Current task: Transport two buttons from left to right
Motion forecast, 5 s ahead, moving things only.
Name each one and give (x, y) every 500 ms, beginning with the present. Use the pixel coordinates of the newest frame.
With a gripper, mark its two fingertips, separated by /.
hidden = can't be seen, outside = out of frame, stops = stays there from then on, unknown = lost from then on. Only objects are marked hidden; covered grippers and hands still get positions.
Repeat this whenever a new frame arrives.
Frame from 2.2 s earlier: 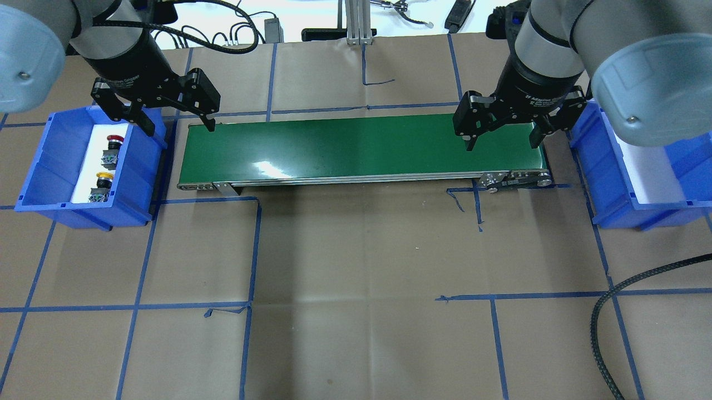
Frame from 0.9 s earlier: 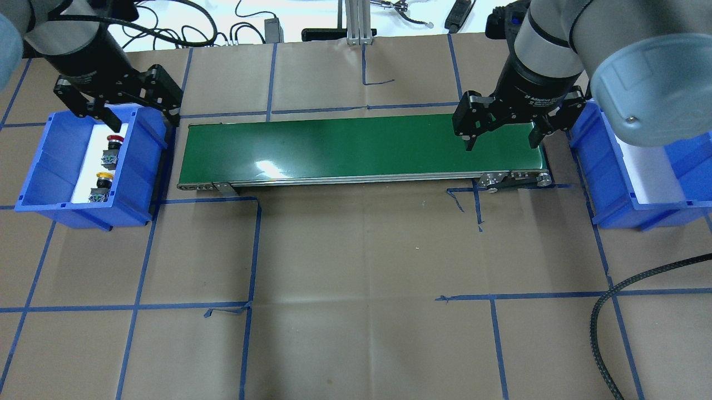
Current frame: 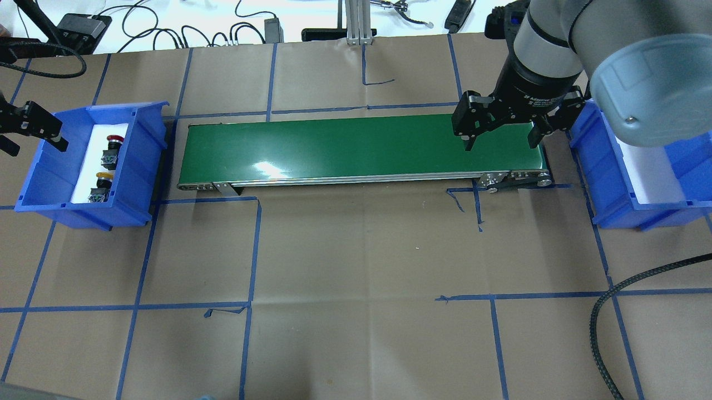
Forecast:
yellow-capped push button: (101, 187) (101, 187) (101, 187) (101, 187) (100, 187) (85, 175) (69, 154) (81, 126) (163, 119) (226, 126) (253, 140)
robot's left gripper: (20, 153)/(64, 148) (41, 161)/(82, 156) (73, 181)/(110, 178) (87, 196)/(123, 194) (88, 197)/(120, 194) (92, 185)/(109, 184) (57, 160)/(76, 158) (77, 133)/(95, 130) (160, 120)/(179, 115) (233, 131)/(251, 128) (247, 145)/(265, 143)

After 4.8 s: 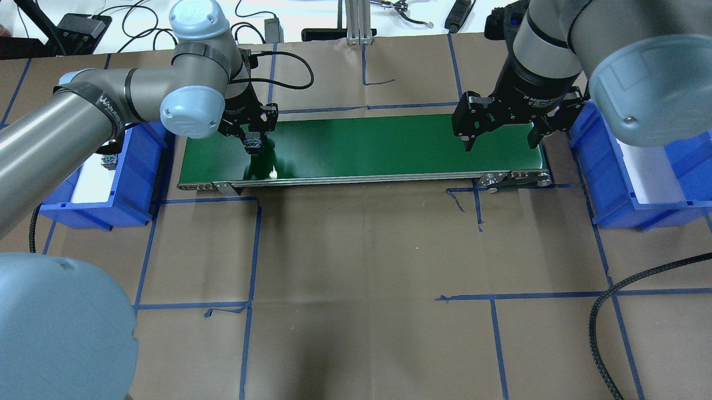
yellow-capped push button: (253, 137) (256, 145) (264, 145) (274, 145) (285, 144) (296, 144) (306, 143) (317, 143) (328, 142) (338, 142) (349, 141)
robot's left gripper: (246, 140)/(264, 138) (248, 151)/(265, 148) (225, 137)/(265, 130) (176, 106)/(222, 99) (119, 97)/(165, 90) (59, 103)/(104, 100) (38, 108)/(79, 106) (64, 130)/(102, 128) (86, 151)/(122, 149) (94, 157)/(129, 156) (104, 157)/(124, 155)

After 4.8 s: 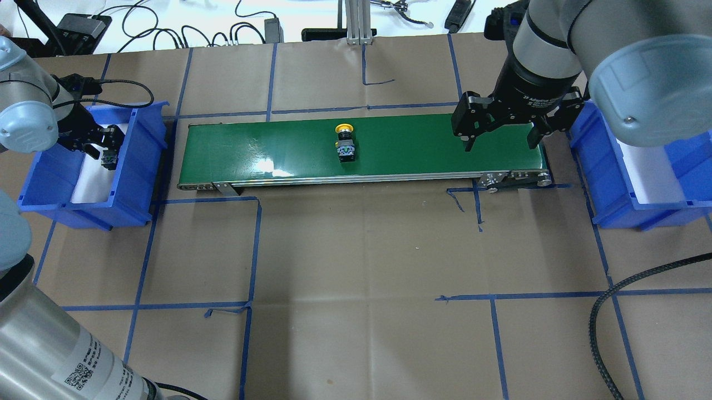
yellow-capped push button: (345, 141) (355, 141) (367, 140) (377, 140) (387, 140) (399, 139) (410, 139) (421, 138) (431, 138) (441, 137) (451, 137)
red-capped push button: (112, 151) (103, 143) (77, 124) (66, 109) (138, 101) (208, 122) (233, 138) (245, 142) (256, 143) (266, 143) (275, 142)
robot's left gripper: (99, 157)/(127, 156) (99, 149)/(116, 148) (70, 130)/(88, 129) (56, 115)/(76, 114) (133, 105)/(152, 103) (207, 125)/(226, 122) (227, 146)/(245, 142) (210, 133)/(248, 127) (183, 111)/(229, 106) (162, 113)/(214, 111) (157, 127)/(211, 126)
robot's right gripper: (468, 145)/(527, 144) (468, 145)/(527, 143) (468, 145)/(527, 143) (468, 145)/(527, 143) (468, 145)/(527, 143) (469, 145)/(527, 143) (469, 145)/(527, 143) (468, 144)/(526, 142) (466, 142)/(524, 140) (459, 128)/(513, 126) (453, 106)/(499, 103)

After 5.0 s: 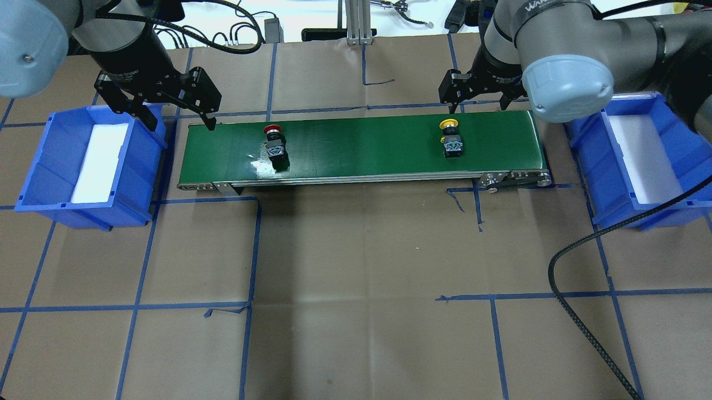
yellow-capped push button: (451, 137) (462, 137) (473, 138) (488, 133) (521, 122) (622, 105) (675, 123) (666, 152) (654, 172) (649, 176) (644, 180)
red-capped push button: (275, 142) (285, 142) (296, 141) (306, 141) (316, 141) (326, 140) (337, 139) (347, 139) (357, 139) (368, 138) (378, 138)
robot's right gripper: (453, 108)/(500, 105) (448, 116)/(490, 112) (454, 136)/(494, 133) (461, 142)/(493, 140) (507, 124)/(526, 123) (609, 107)/(632, 106) (662, 129)/(684, 126) (653, 162)/(673, 159) (637, 180)/(655, 178) (631, 187)/(651, 184) (634, 179)/(676, 171)

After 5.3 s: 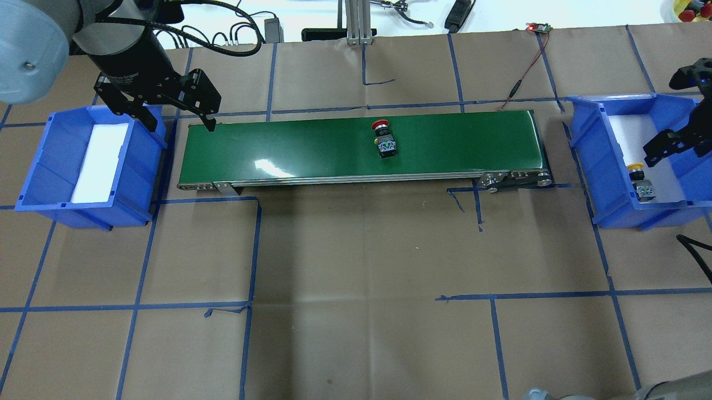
red-capped push button: (384, 138) (394, 137) (405, 137) (416, 137) (427, 136) (438, 136) (449, 136) (463, 133) (489, 122) (582, 92) (654, 88)
robot's right gripper: (650, 161)/(696, 153) (639, 109)/(693, 104) (527, 86)/(582, 81) (481, 100)/(535, 96) (459, 119)/(508, 118) (446, 120)/(489, 119) (441, 132)/(481, 131) (444, 144)/(478, 143) (474, 132)/(492, 131) (581, 95)/(604, 95) (653, 93)/(674, 92)

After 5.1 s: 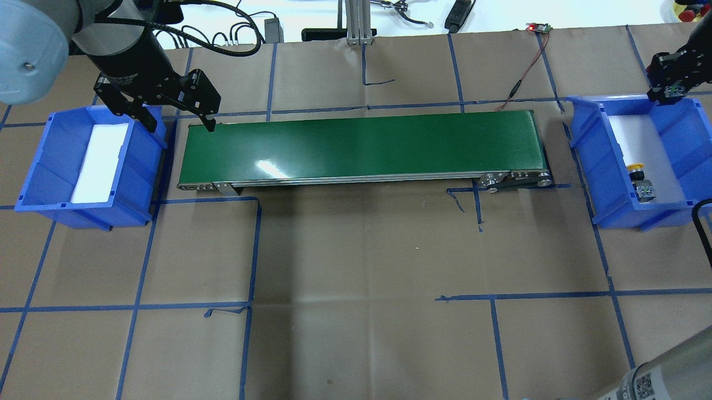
red-capped push button: (670, 87) (645, 114) (639, 134) (633, 141) stops
robot's right gripper: (653, 97)/(674, 96) (631, 124)/(649, 122) (628, 144)/(645, 143) (623, 148)/(656, 145) (638, 123)/(681, 117) (646, 61)/(701, 54) (562, 51)/(624, 50) (472, 102)/(536, 99) (467, 155)/(530, 151) (493, 158)/(557, 155) (489, 157)/(552, 156)

